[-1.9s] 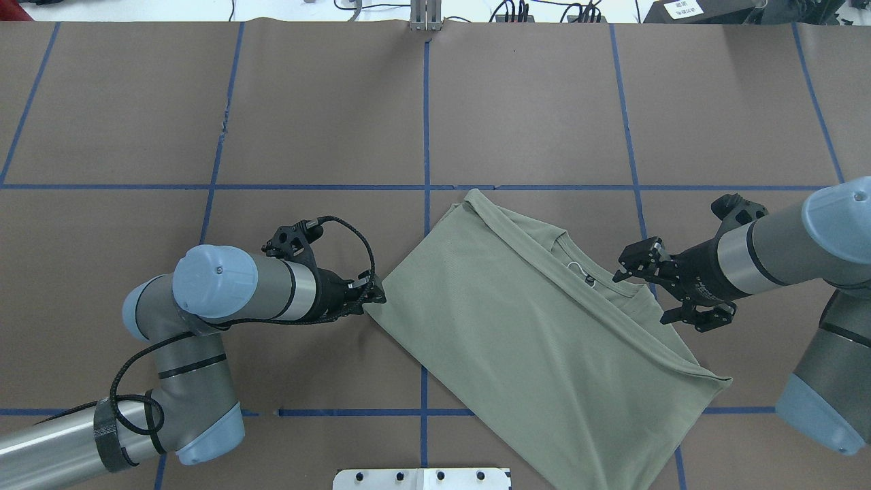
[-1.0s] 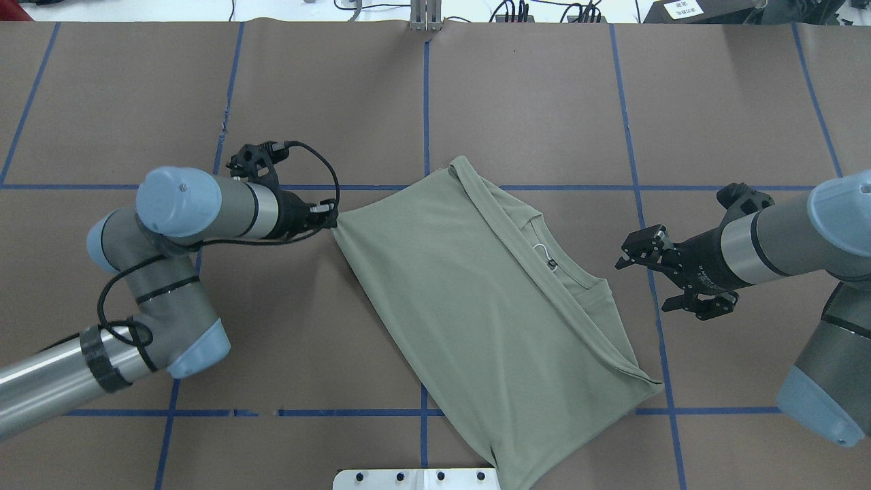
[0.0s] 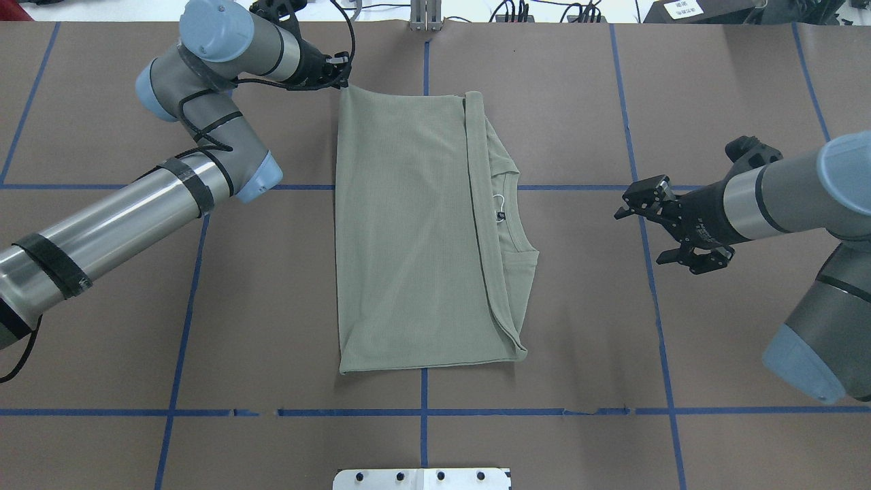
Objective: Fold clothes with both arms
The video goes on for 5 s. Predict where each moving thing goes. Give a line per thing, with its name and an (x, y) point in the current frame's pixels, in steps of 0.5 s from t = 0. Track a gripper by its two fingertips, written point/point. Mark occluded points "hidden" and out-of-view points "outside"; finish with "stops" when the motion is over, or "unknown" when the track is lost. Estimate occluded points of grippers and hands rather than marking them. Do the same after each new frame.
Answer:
robot's left gripper: (345, 82)/(347, 82) (313, 115)/(333, 108) (285, 141)/(312, 131) (275, 150)/(303, 140) (273, 151)/(301, 142) (272, 152)/(300, 142) (272, 152)/(300, 142) (272, 151)/(301, 141) (277, 148)/(306, 137) (266, 155)/(294, 144) (247, 166)/(276, 155)
robot's right gripper: (619, 218)/(658, 258) (569, 222)/(611, 257) (509, 276)/(563, 283) (500, 309)/(552, 296) (502, 323)/(551, 307) (493, 328)/(541, 310) (490, 332)/(538, 314) (527, 324)/(575, 304) (599, 326)/(645, 302) (556, 302)/(603, 278) (508, 275)/(555, 255)

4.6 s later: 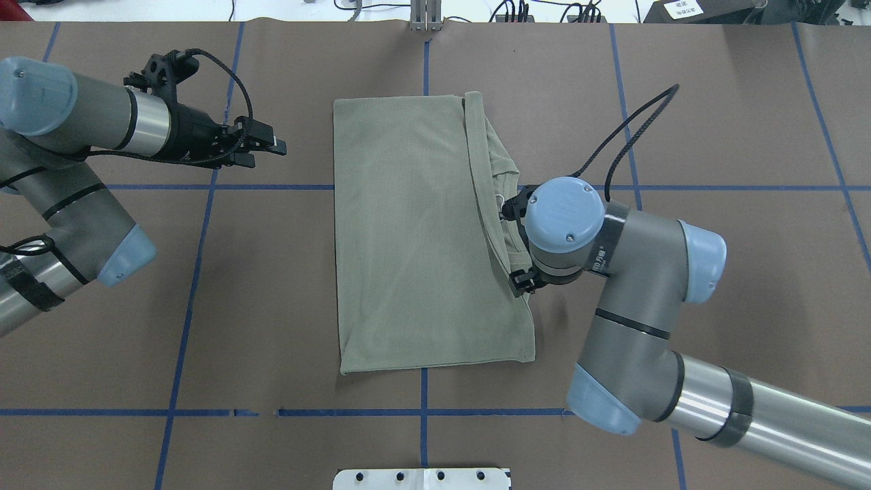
olive green shirt: (429, 233) (429, 233) (429, 233) (429, 233) (429, 233) (429, 233) (434, 230) (444, 225) stops
robot's left gripper: (258, 160)/(286, 149) (245, 167)/(275, 156) (241, 170)/(271, 159) (242, 170)/(271, 159) (243, 169)/(273, 158) stops
robot's right gripper: (536, 291)/(584, 269) (500, 271)/(547, 252) (494, 261)/(539, 244) (528, 228)/(574, 211) (549, 218)/(594, 200) (483, 186)/(528, 175) (480, 169)/(523, 158) (537, 147)/(581, 133) (558, 140)/(602, 127) (519, 183)/(568, 190) (496, 272)/(542, 296)

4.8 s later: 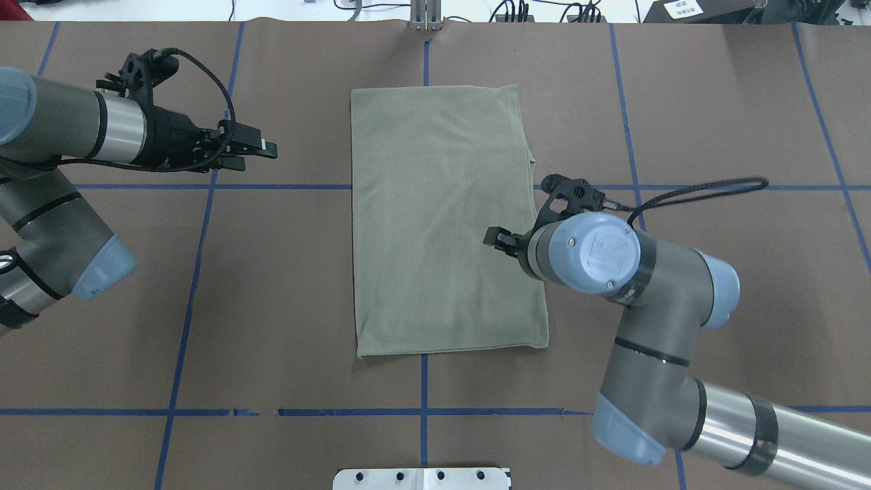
robot's left gripper: (247, 164)/(276, 153) (245, 164)/(275, 153) (242, 166)/(271, 155) (242, 167)/(271, 156) (242, 166)/(272, 155) (242, 166)/(271, 155) (242, 166)/(271, 155) (252, 175)/(280, 159) (305, 271)/(335, 248) (340, 346)/(373, 325) (351, 352)/(379, 335)
robot's right gripper: (501, 240)/(549, 258) (492, 299)/(536, 328) (492, 305)/(534, 335) (495, 309)/(537, 339) (502, 316)/(534, 338) (507, 325)/(524, 337) (513, 319)/(515, 321) (511, 314)/(513, 316) (508, 328)/(511, 330) stops

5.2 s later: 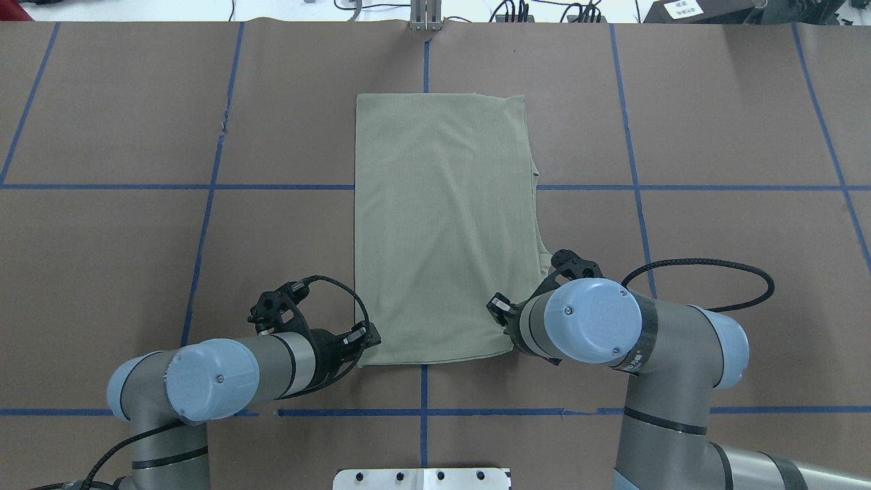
robot's left gripper: (354, 352)/(377, 337) (365, 346)/(366, 346) (363, 347)/(364, 346) (350, 356)/(370, 343) (354, 368)/(372, 358) (364, 375)/(368, 372) (366, 368)/(366, 368) (362, 369)/(364, 368) (348, 375)/(372, 361) (349, 375)/(371, 362) (364, 368)/(367, 366)

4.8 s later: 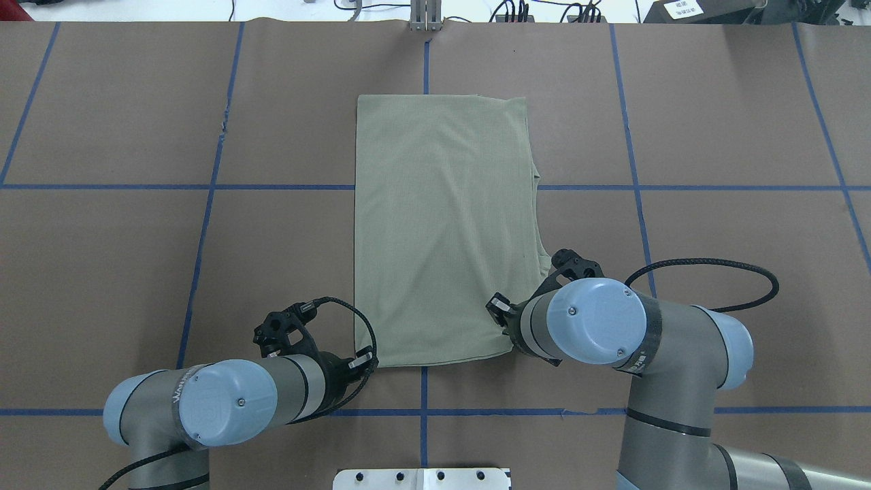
olive green shirt: (448, 230) (448, 230) (449, 234) (462, 277) (469, 267) (471, 255) (472, 246) (475, 237) stops
robot's left gripper: (357, 372)/(371, 364) (365, 361)/(366, 361) (364, 370)/(364, 370) (361, 405)/(362, 405) (386, 302)/(386, 302) (387, 212)/(387, 211) (387, 192)/(387, 192) (373, 157)/(376, 156) (343, 143)/(370, 134) (275, 132)/(303, 130) (130, 123)/(157, 129)
robot's right gripper: (509, 331)/(511, 333) (509, 331)/(511, 333) (511, 349)/(513, 351) (530, 379)/(533, 382) (529, 305)/(532, 308) (519, 234)/(522, 237) (526, 204)/(528, 206) (522, 158)/(536, 169) (568, 101)/(611, 120) (667, 82)/(713, 98) (821, 86)/outside

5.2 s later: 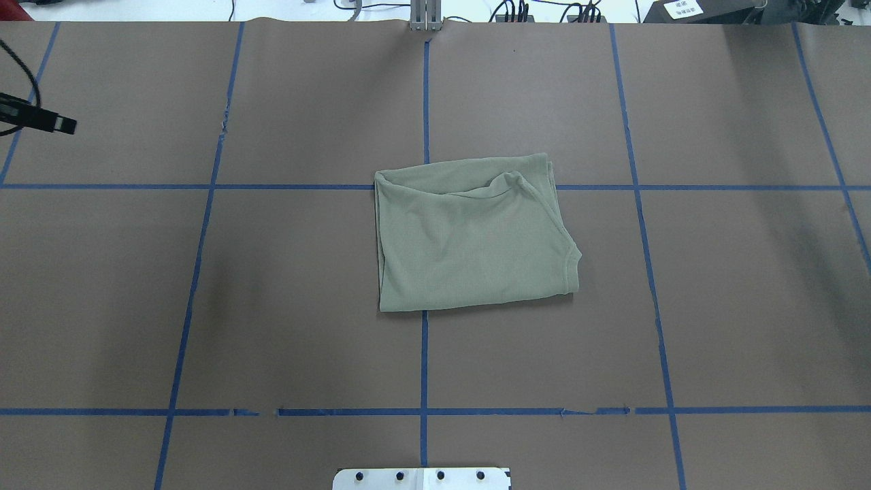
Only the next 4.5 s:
robot's left gripper: (48, 117)/(75, 127) outside outside outside outside outside outside stops

